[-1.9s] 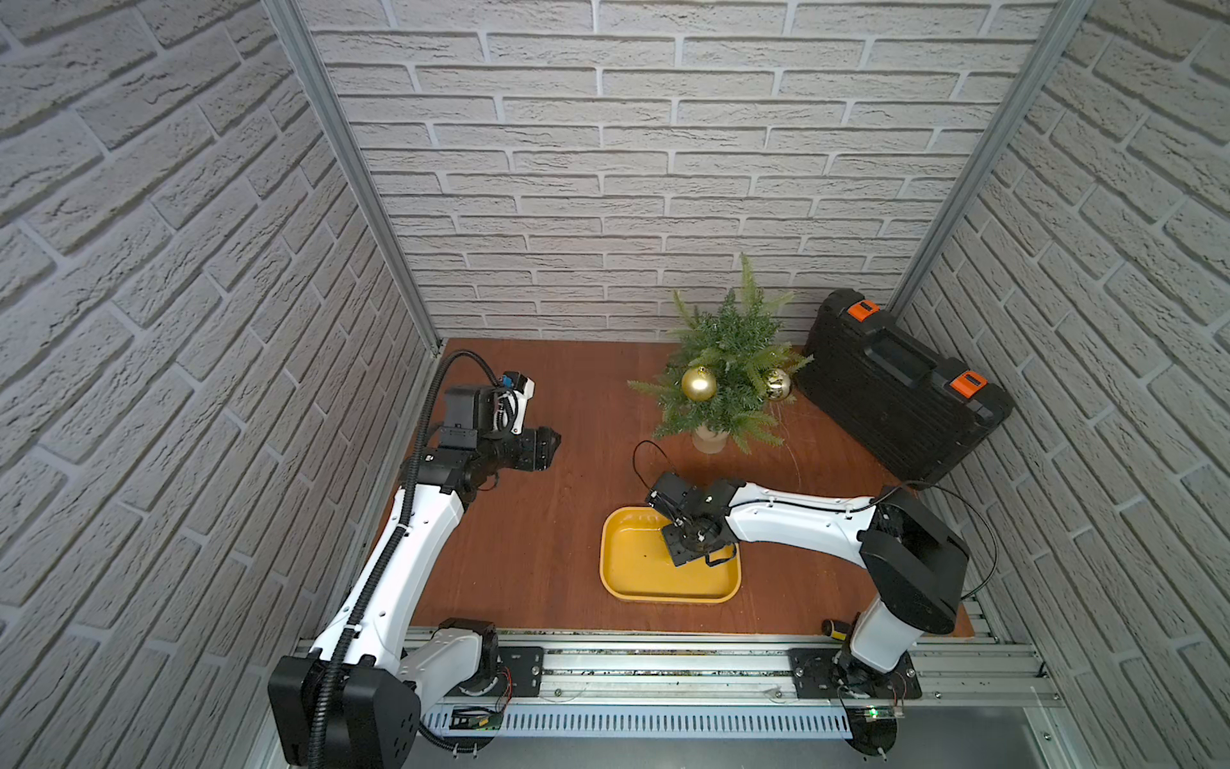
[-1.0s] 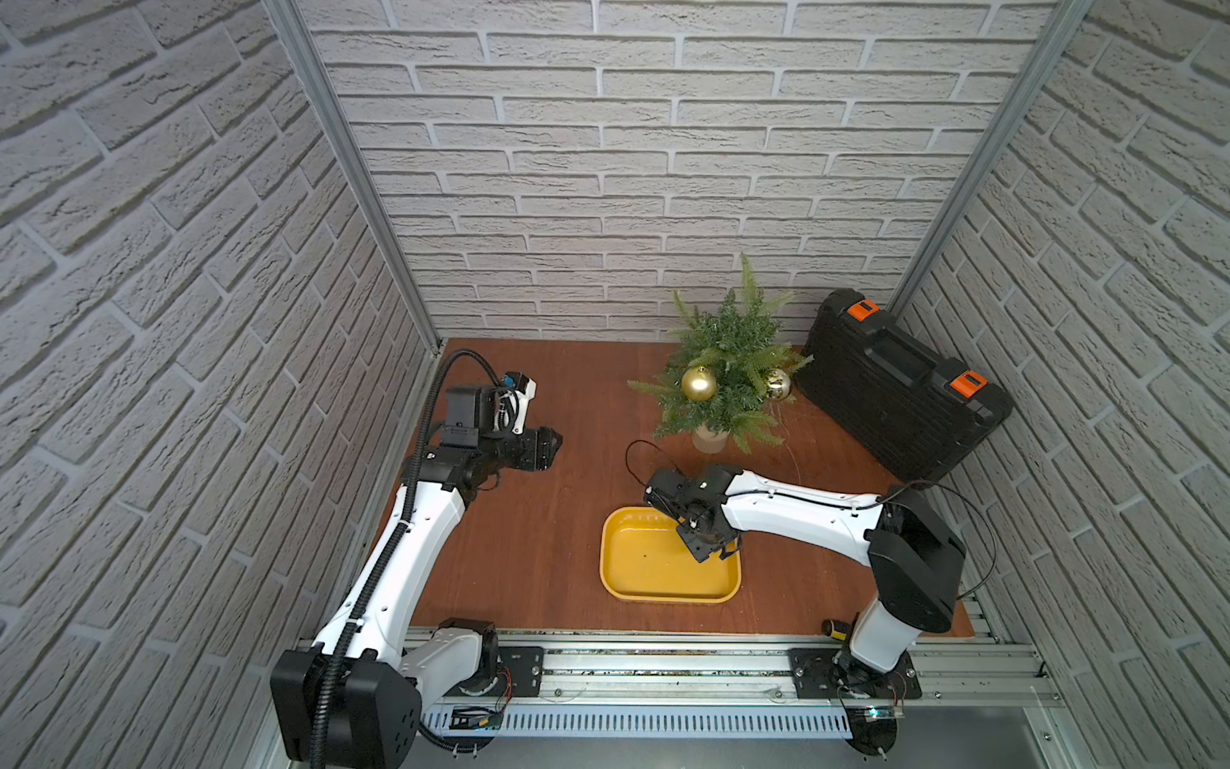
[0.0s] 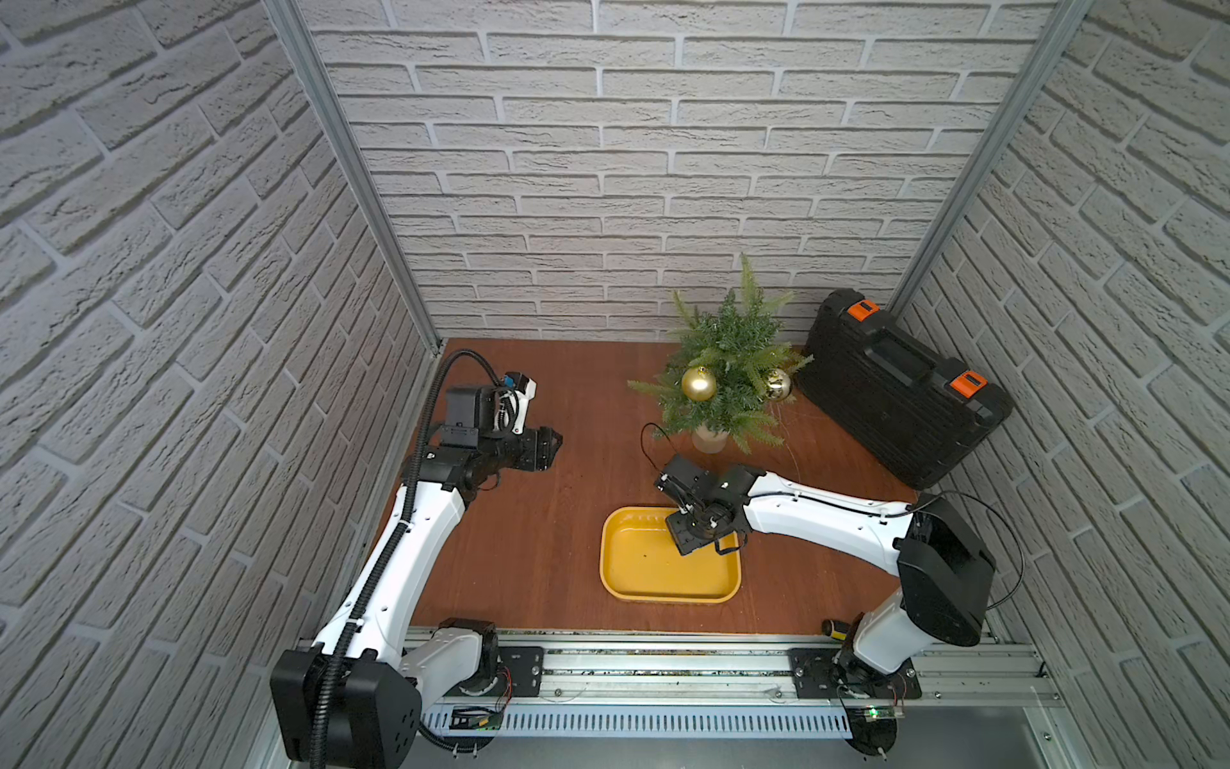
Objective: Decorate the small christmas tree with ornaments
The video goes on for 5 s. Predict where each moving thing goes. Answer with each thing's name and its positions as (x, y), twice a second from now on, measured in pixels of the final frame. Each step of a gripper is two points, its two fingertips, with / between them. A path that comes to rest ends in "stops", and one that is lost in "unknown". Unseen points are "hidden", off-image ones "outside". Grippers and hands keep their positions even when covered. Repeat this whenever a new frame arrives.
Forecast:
copper ball ornament: hidden hidden hidden hidden (701, 481) (739, 399) (755, 355) (755, 339) (767, 327) (781, 303) (778, 300)
robot's right gripper: (677, 540)/(702, 528) (671, 541)/(692, 520) (672, 540)/(688, 523) (674, 530)/(691, 515) (687, 483)/(710, 470) (731, 403)/(758, 396) (741, 361)/(768, 357) (725, 350)/(751, 346) (757, 336)/(785, 334) (774, 304)/(802, 303) (763, 303)/(788, 303)

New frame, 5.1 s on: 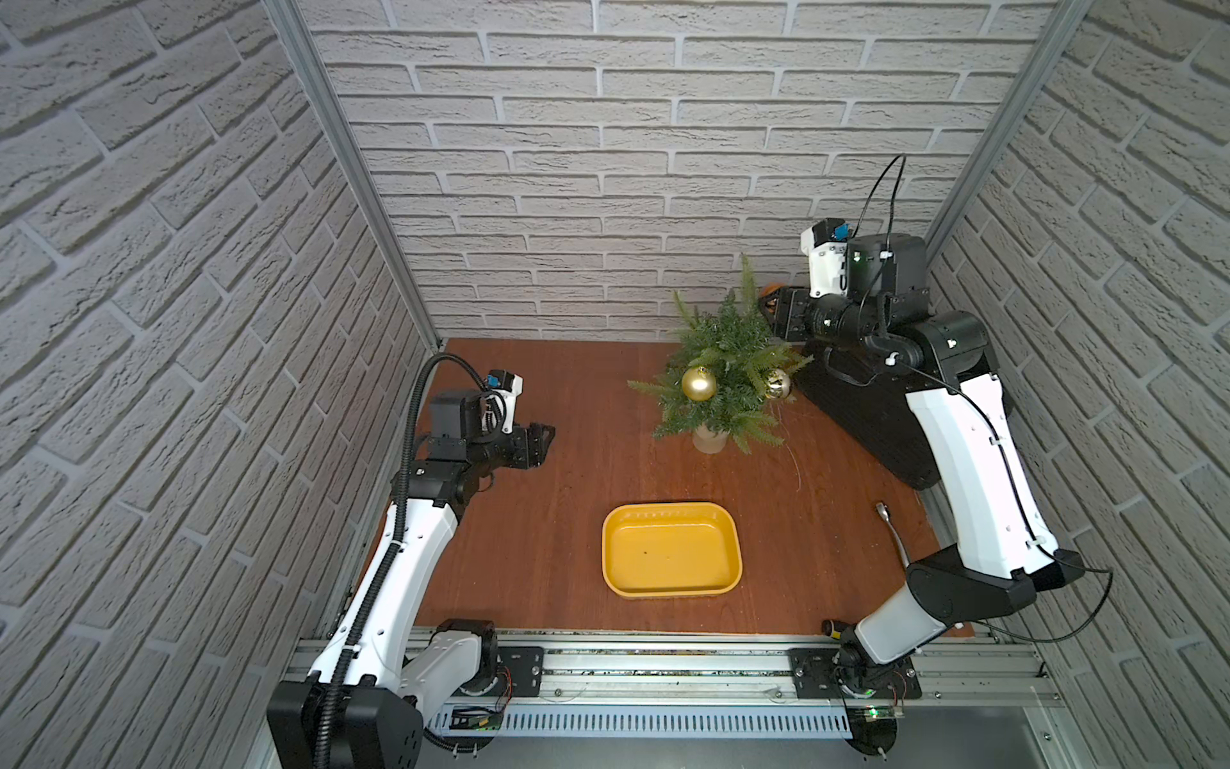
copper ball ornament: (776, 300) (775, 300) (775, 300) (776, 300) (777, 300) (779, 300) (785, 303) (790, 315) (783, 336) stops
robot's left gripper: (520, 428)/(553, 431) (518, 427)/(551, 431) (518, 427)/(551, 431) (517, 427)/(549, 430) (516, 428)/(549, 430) (516, 428)/(548, 430) (516, 428)/(548, 430) (515, 428)/(548, 430) (515, 427)/(548, 428) (499, 442)/(546, 437) (464, 456)/(513, 451)
robot's right gripper: (762, 302)/(787, 303) (760, 302)/(784, 303) (760, 302)/(785, 303) (764, 300)/(789, 301) (760, 300)/(784, 301) (766, 296)/(790, 298) (770, 311)/(792, 317) (783, 303)/(806, 311) (792, 310)/(820, 319) (814, 380)/(863, 390) (791, 455)/(835, 459)

